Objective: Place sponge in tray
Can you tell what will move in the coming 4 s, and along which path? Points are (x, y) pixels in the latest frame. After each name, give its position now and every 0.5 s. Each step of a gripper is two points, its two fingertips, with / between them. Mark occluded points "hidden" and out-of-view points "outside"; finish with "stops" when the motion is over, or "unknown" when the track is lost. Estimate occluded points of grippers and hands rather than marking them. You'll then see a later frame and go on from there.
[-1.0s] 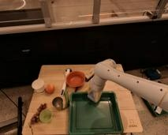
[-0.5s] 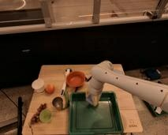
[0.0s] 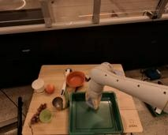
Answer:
blue sponge: (91, 103) (91, 105) (91, 106) (92, 108) (92, 108) (92, 109) (94, 112) stops
robot's right gripper: (90, 104)/(89, 103) (90, 105)/(89, 104) (90, 107)/(89, 107) (94, 112)/(88, 107) (99, 117)/(84, 103) stops

